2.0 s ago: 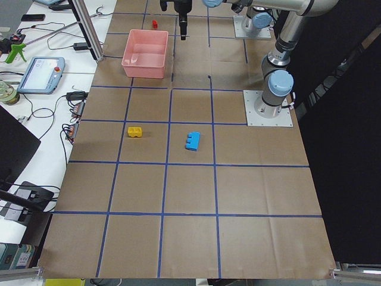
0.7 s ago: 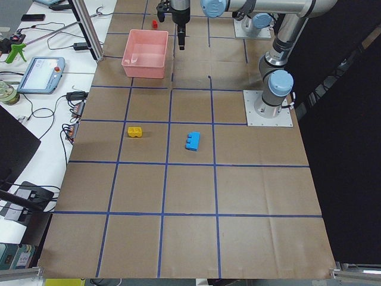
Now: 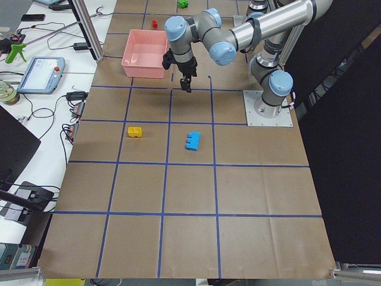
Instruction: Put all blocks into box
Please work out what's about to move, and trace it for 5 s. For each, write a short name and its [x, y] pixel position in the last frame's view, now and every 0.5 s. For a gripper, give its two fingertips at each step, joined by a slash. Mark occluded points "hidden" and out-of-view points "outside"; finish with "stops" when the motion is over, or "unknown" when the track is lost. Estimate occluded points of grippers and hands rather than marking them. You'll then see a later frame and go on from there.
robot's left gripper: [190, 93]/[195, 78] [190, 118]/[204, 106] [192, 132]/[209, 129] [188, 137]/[205, 139] [188, 136]/[204, 139] [188, 137]/[204, 140] [188, 138]/[204, 142] [188, 139]/[204, 142] [188, 140]/[204, 143] [188, 142]/[201, 144] [189, 142]/[191, 142]
robot's right gripper: outside outside outside outside [187, 2]/outside [187, 5]/[181, 1] [188, 8]/[182, 4] [188, 7]/[182, 4] [186, 4]/[181, 1] outside outside

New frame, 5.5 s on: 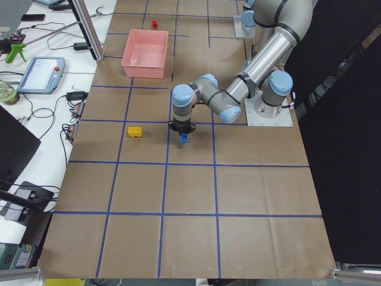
blue block: [184, 137] [163, 107] [154, 85] [152, 67] [151, 56] [154, 59] [157, 62] hidden hidden hidden [157, 62]
green block: hidden hidden hidden hidden hidden hidden hidden [162, 17] [161, 25] [160, 36] [158, 47]
robot's left gripper: [181, 134]/[182, 134] [160, 105]/[161, 105] [145, 79]/[146, 79] [146, 59]/[147, 59] [147, 56]/[149, 56] [141, 57]/[153, 53] [133, 79]/[146, 70] [135, 114]/[144, 101] [134, 130]/[141, 116] [135, 137]/[141, 125] [137, 136]/[140, 130]
robot's right gripper: outside outside outside outside outside outside outside [165, 16]/[165, 11] [159, 35]/[160, 30] [158, 48]/[159, 42] [153, 47]/[154, 39]

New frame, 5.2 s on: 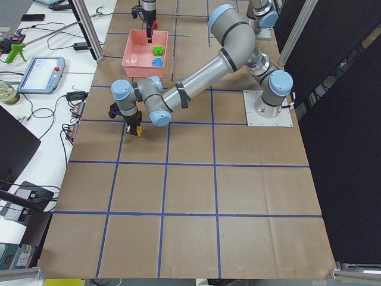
yellow block: [136, 130] [138, 94] [142, 63] [150, 49] [149, 46] hidden hidden hidden hidden hidden hidden
robot's left gripper: [137, 134]/[139, 129] [135, 106]/[138, 101] [141, 65]/[146, 62] [150, 51]/[154, 49] [147, 49]/[157, 45] [150, 46]/[163, 40] [153, 42]/[166, 35] [165, 35]/[176, 27] [180, 40]/[186, 30] [182, 43]/[183, 32] [182, 46]/[181, 34]
robot's right gripper: [150, 43]/[152, 36] [147, 27]/[148, 20] [149, 15]/[148, 8] [153, 16]/[152, 10] [151, 18]/[155, 12] [150, 22]/[157, 16] [153, 27]/[161, 21] [154, 28]/[161, 23] [156, 27]/[159, 25] [155, 25]/[158, 23] [150, 17]/[153, 15]

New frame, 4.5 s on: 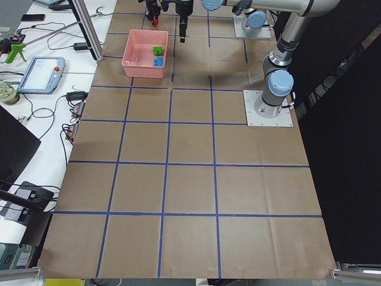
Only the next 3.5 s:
red block: [155, 23] [150, 21] [145, 20] [142, 32] [139, 43] [138, 51] stops
robot's right gripper: [155, 25]/[158, 23] [150, 17]/[153, 15] [146, 24]/[149, 22] [142, 38]/[144, 35] [140, 45]/[142, 42] [139, 39]/[144, 34] [146, 19]/[152, 12] [164, 5]/outside

